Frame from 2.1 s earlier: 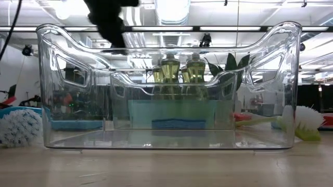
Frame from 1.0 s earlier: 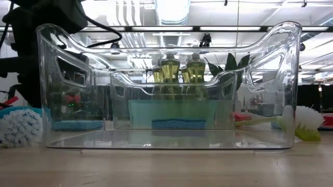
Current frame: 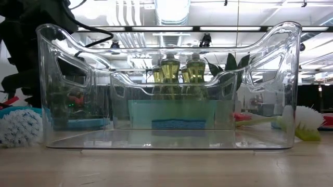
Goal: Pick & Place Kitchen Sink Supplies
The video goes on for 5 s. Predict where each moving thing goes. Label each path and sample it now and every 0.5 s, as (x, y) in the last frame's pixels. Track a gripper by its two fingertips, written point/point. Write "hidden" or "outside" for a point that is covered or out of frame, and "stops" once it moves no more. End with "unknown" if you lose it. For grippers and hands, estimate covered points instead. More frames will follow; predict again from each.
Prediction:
blue sponge: (82, 124) (80, 117) (83, 75) (134, 34) (177, 37) (185, 79) (184, 86) (182, 94) (180, 115) stops
robot's left gripper: (63, 126)/(62, 127) (63, 111)/(63, 111) (69, 78)/(69, 78) (127, 31)/(127, 31) (166, 43)/(166, 43) (175, 77)/(175, 77) (172, 82)/(172, 82) (171, 82)/(172, 82) (162, 69)/(162, 69) (95, 65)/(96, 66) (25, 108)/(25, 111)

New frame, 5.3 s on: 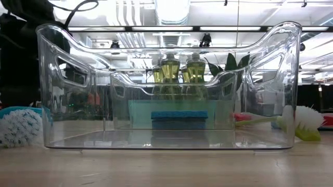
blue sponge: hidden (34, 124) (34, 124) (38, 123) (44, 116) (72, 81) (139, 42) (163, 70) (178, 90) (182, 99) (187, 106)
robot's left gripper: (19, 119)/(19, 123) (34, 114)/(35, 117) (44, 116)/(45, 119) (44, 124)/(45, 126) (53, 121)/(53, 121) (92, 76)/(92, 76) (161, 4)/(161, 4) (188, 45)/(188, 45) (192, 76)/(192, 76) (192, 77)/(194, 77) (192, 37)/(195, 33)

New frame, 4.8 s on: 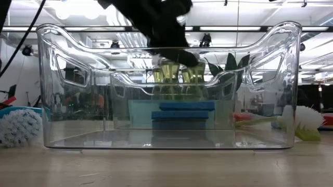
robot's left gripper: (191, 60)/(195, 58) (186, 19)/(186, 18) (140, 12)/(140, 12) (88, 36)/(88, 36) (32, 74)/(32, 74) (22, 98)/(15, 94) outside outside outside outside (7, 111)/outside

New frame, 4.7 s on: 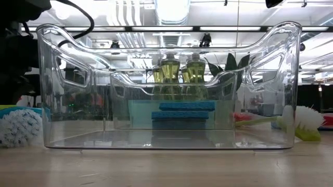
green dish brush: (7, 112) (9, 110) (9, 110) (9, 110) (31, 116) (46, 121) (43, 89) (94, 20) (152, 23) (164, 58) (171, 120)
robot's left gripper: outside (9, 108)/outside (19, 111)/(11, 109) (19, 119)/outside (14, 132)/outside (14, 131)/(8, 131) (6, 98)/(5, 98) outside (150, 26)/(150, 24) (157, 63)/(156, 61) (157, 67)/(156, 63)

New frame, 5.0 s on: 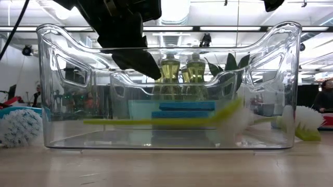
blue dish brush: (19, 127) (19, 127) (19, 127) (19, 127) (19, 127) (19, 127) (18, 125) (15, 66) (13, 4) hidden (166, 43)
robot's left gripper: (157, 67)/(156, 63) (120, 15)/(118, 9) (64, 6)/outside outside outside outside outside outside outside outside (178, 38)/(178, 37)

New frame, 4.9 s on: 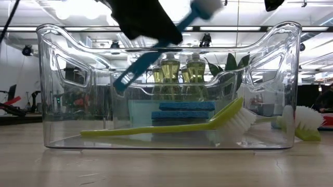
blue dish brush: (168, 39) (161, 56) (157, 72) (176, 121) stops
robot's left gripper: (178, 32)/(178, 30) (170, 54)/(170, 52) (168, 68)/(167, 67) (175, 70)/(175, 68) (171, 57)/(171, 52) (156, 8)/(154, 1) (107, 2)/(107, 2) (74, 23)/(74, 23) (59, 24)/(58, 24) (56, 30)/(56, 30) (56, 30)/(56, 30)
robot's right gripper: outside outside outside outside outside outside outside outside outside (230, 10)/(230, 10) (226, 1)/(226, 3)

